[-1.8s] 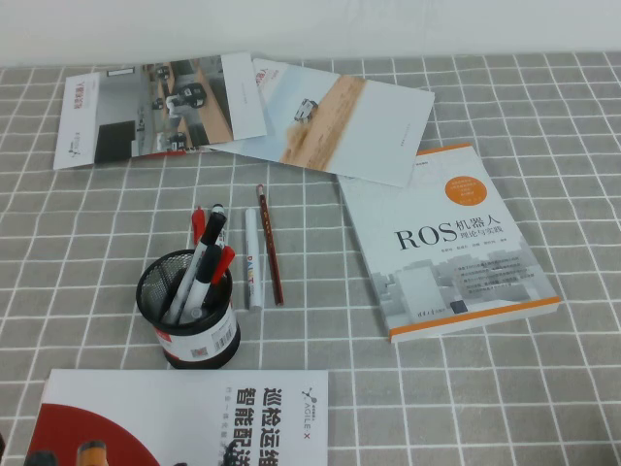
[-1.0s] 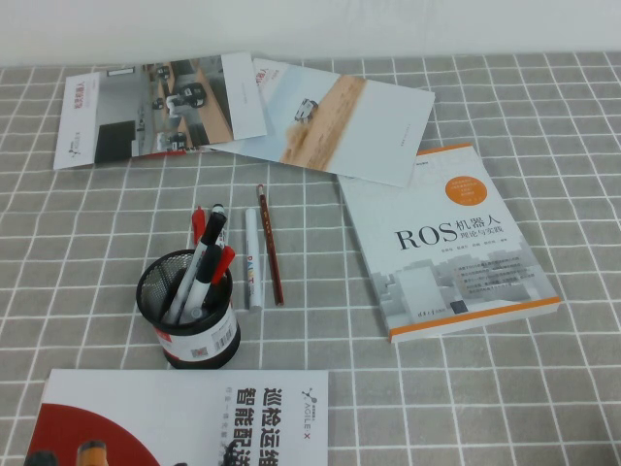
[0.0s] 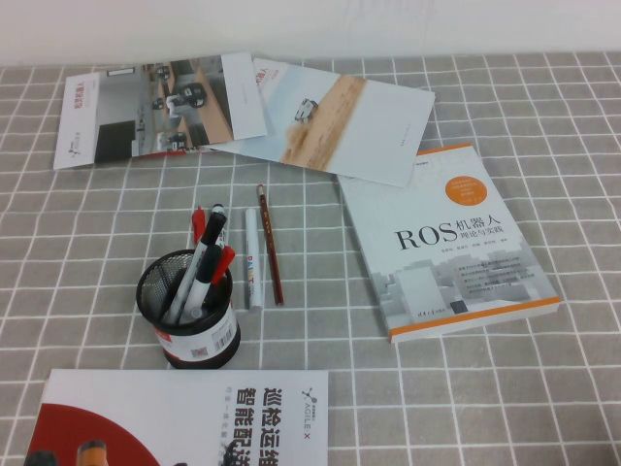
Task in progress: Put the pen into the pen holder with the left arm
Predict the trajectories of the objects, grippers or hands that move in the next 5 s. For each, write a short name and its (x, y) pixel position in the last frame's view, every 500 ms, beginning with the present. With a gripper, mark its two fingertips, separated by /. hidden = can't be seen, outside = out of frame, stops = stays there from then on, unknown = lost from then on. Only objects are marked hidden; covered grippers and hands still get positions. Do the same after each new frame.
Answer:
robot's left gripper: outside outside (31, 253)/(31, 253) (92, 163)/(92, 163) (165, 153)/(165, 153) (175, 181)/(192, 183) (172, 199)/(201, 199) (182, 217)/(211, 216) (178, 230)/(206, 231) (181, 238)/(204, 238) (189, 238)/(197, 238)

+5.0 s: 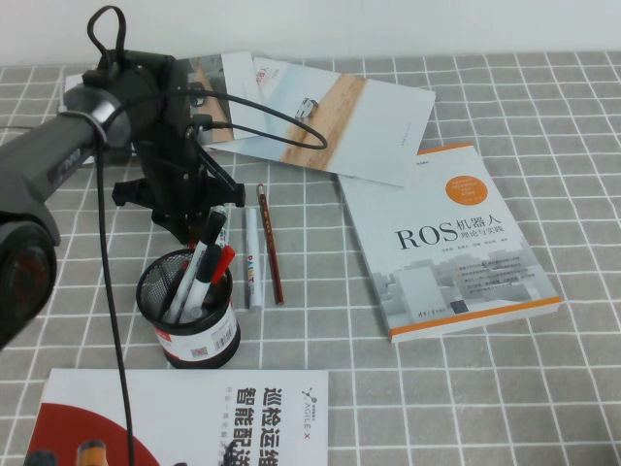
red pen: (191, 256) (163, 205) (134, 154) (106, 103) (101, 201) (139, 219) (175, 241) (174, 253) (169, 270) stops
robot's left gripper: (189, 238)/(197, 238) (190, 218)/(198, 219) (156, 91)/(165, 92) (103, 72)/(114, 73) (83, 204)/(94, 205) (131, 187)/(142, 190) (170, 224)/(179, 226) (170, 236)/(179, 239) (157, 239)/(195, 252) (92, 211)/(97, 212) (15, 318)/(15, 318)

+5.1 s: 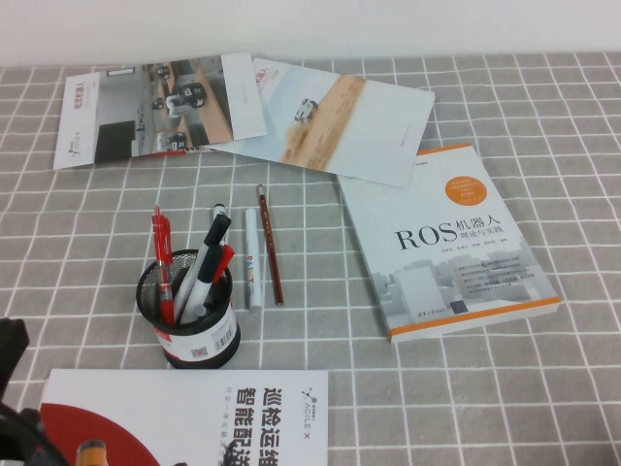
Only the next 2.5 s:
robot's left gripper: (16, 331)/(16, 331) (4, 342)/(4, 342) outside outside (5, 444)/(5, 444) (5, 444)/(5, 444)

